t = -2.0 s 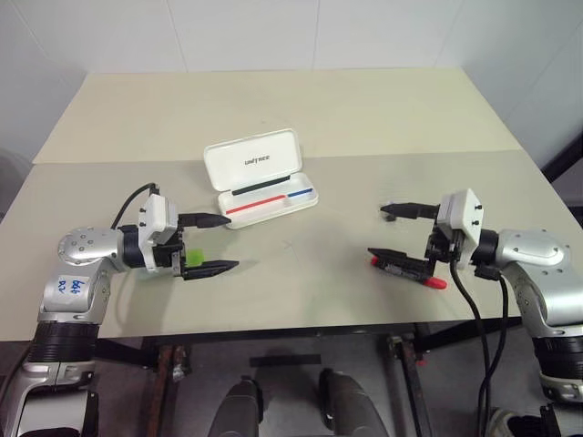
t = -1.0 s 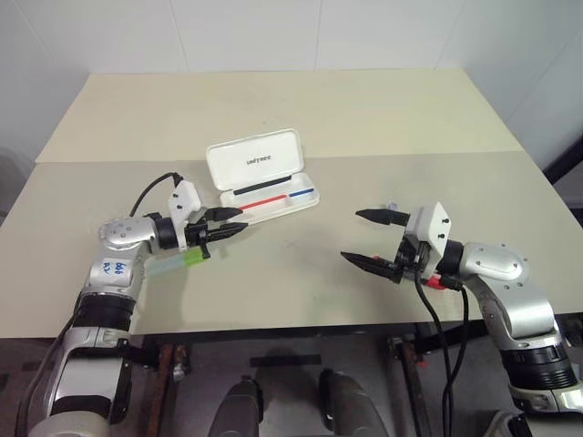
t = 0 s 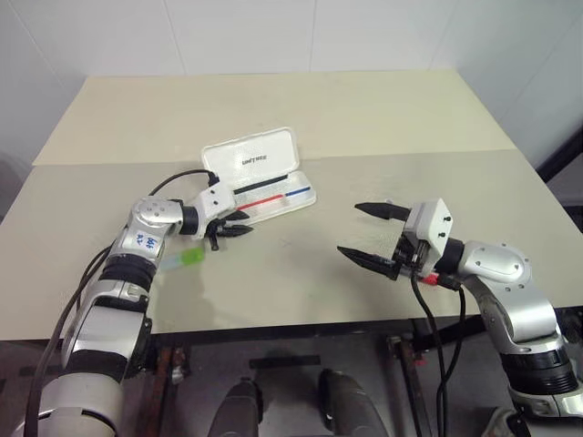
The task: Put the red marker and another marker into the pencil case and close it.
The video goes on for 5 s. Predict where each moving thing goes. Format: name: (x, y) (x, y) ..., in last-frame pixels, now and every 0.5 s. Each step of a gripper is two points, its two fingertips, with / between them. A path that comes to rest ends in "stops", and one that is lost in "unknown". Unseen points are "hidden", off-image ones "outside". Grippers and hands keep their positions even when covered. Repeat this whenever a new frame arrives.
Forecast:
white pencil case: (260, 177) (261, 178) (285, 200) (285, 220) (287, 223) (287, 223) (287, 223) (287, 223) (287, 223) (287, 223) (281, 223)
red and black marker: (407, 272) (407, 272) (407, 272) (407, 272) (407, 272) (407, 272) (407, 272) (373, 257) (330, 238) (288, 219) (283, 235)
left gripper: (250, 217)/(253, 229) (251, 218)/(253, 225) (262, 240)/(265, 248) (259, 261)/(261, 268) (258, 259)/(260, 271) (249, 246)/(250, 268) (239, 234)/(240, 266) (226, 230)/(227, 261) (217, 228)/(220, 259) (209, 227)/(213, 257) (210, 233)/(215, 263)
right gripper: (354, 206)/(337, 247) (354, 198)/(336, 239) (354, 201)/(336, 242) (372, 213)/(354, 255) (377, 220)/(359, 260) (392, 234)/(376, 270) (407, 248)/(394, 280) (369, 242)/(360, 268) (325, 228)/(320, 247) (281, 213)/(280, 226) (277, 228)/(276, 243)

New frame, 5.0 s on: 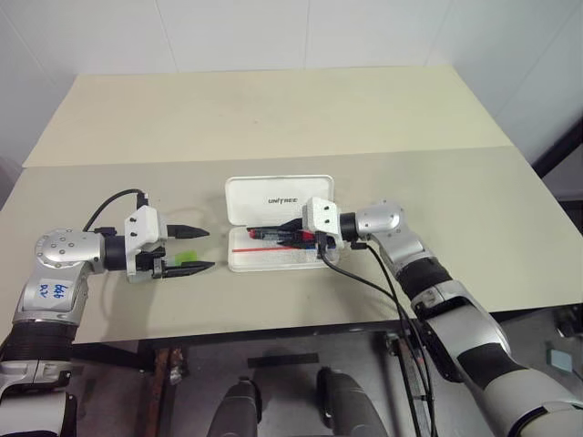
white pencil case: (281, 223) (281, 223) (281, 223) (289, 223) (292, 223) (295, 223) (292, 223) (292, 223) (297, 228) stops
red and black marker: (283, 235) (286, 241) (286, 241) (293, 240) (296, 240) (300, 240) (297, 240) (297, 240) (304, 235) (303, 239) (302, 239)
green-capped translucent marker: (163, 266) (163, 266) (165, 267) (172, 262) (192, 251) (215, 239) (273, 238) (278, 251) (280, 261) stops
small purple and black eraser: hidden hidden (384, 209) (391, 212) (394, 213) stops
left gripper: (210, 233)/(215, 263) (212, 232)/(218, 262) (172, 245)/(181, 271) (166, 247)/(176, 270) (188, 243)/(195, 260) (210, 234)/(218, 249) (269, 230)/(273, 248) (276, 242)/(279, 260) (277, 237)/(277, 274) (279, 236)/(280, 276) (271, 217)/(272, 260)
right gripper: (277, 228)/(276, 243) (261, 195)/(259, 240) (308, 229)/(305, 278) (327, 233)/(322, 280) (327, 231)/(321, 278) (328, 228)/(321, 276) (335, 227)/(323, 273) (350, 230)/(332, 275) (350, 226)/(331, 270) (357, 214)/(332, 253) (381, 208)/(378, 224)

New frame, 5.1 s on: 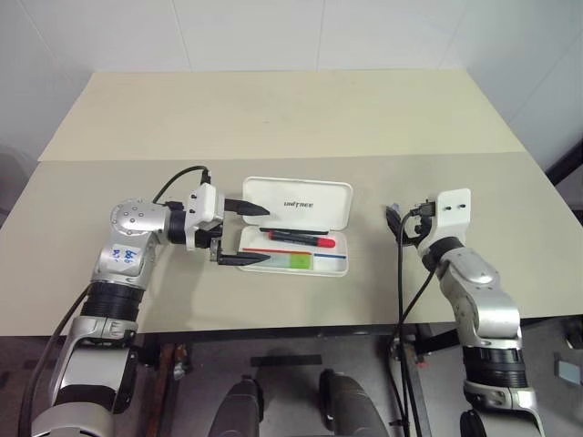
small purple and black eraser: (396, 213) (392, 212) (390, 211) (367, 227) (329, 253) (322, 261) (327, 263) stops
left gripper: (270, 213)/(271, 257) (262, 204)/(266, 249) (258, 197)/(265, 243) (259, 199)/(266, 244) (262, 208)/(268, 252) (262, 211)/(268, 255) (261, 209)/(267, 254) (256, 211)/(263, 255) (248, 217)/(252, 245) (232, 215)/(233, 219) (225, 201)/(226, 205)
right gripper: (386, 207)/(387, 218) (384, 206)/(383, 218) (385, 204)/(383, 217) (358, 222)/(355, 233) (318, 247)/(315, 258) (312, 255)/(310, 267) (316, 245)/(312, 273) (331, 234)/(325, 274) (360, 221)/(350, 263) (379, 208)/(364, 248) (381, 202)/(363, 241)

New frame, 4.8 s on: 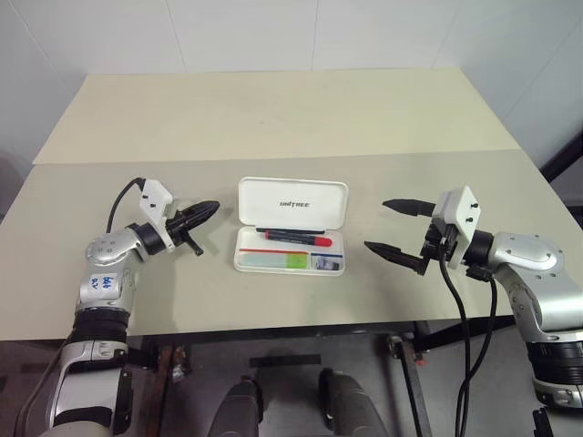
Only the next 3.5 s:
white pencil case: (291, 227) (297, 231) (302, 235) (300, 244) (299, 252) stops
left gripper: (218, 202)/(220, 206) (235, 199)/(237, 203) (252, 196)/(254, 200) (269, 217)/(270, 221) (289, 242)/(289, 246) (290, 242)/(291, 246) (251, 221)/(254, 231) (226, 210)/(240, 248)
right gripper: (382, 203)/(364, 242) (379, 201)/(360, 239) (376, 198)/(355, 237) (376, 203)/(354, 240) (376, 208)/(352, 245) (377, 208)/(352, 244) (383, 206)/(359, 242) (394, 211)/(372, 248)

